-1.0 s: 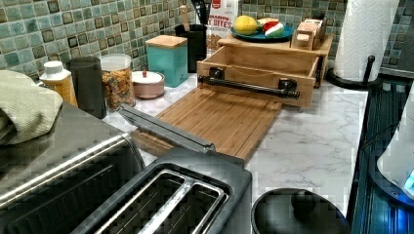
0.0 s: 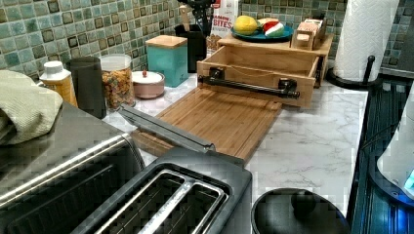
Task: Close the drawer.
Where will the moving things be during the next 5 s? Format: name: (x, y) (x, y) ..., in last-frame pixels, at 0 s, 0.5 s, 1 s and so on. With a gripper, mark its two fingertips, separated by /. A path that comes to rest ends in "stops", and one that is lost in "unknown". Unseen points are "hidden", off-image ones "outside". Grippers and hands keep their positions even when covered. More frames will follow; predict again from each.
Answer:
wooden drawer with black handle: (259, 74) (259, 74) (259, 74) (259, 74) (259, 74) (259, 74) (259, 74) (259, 74) (259, 74) (262, 70) (267, 65)
black robot gripper: (206, 36)/(209, 35) (207, 39)/(211, 38) (209, 43)/(212, 42) (209, 48)/(212, 47) (208, 56)/(212, 54) (210, 70)/(214, 68) (230, 91)/(234, 90) (236, 101)/(240, 100) (235, 96)/(239, 95) (239, 90)/(242, 89) (245, 83)/(249, 82)

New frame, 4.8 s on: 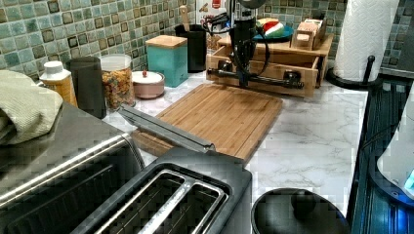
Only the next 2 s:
wooden drawer with black handle: (265, 67) (269, 61) (272, 58) stops
black robot gripper: (242, 87)/(246, 86) (249, 77)/(253, 77) (254, 72)/(257, 71) stops

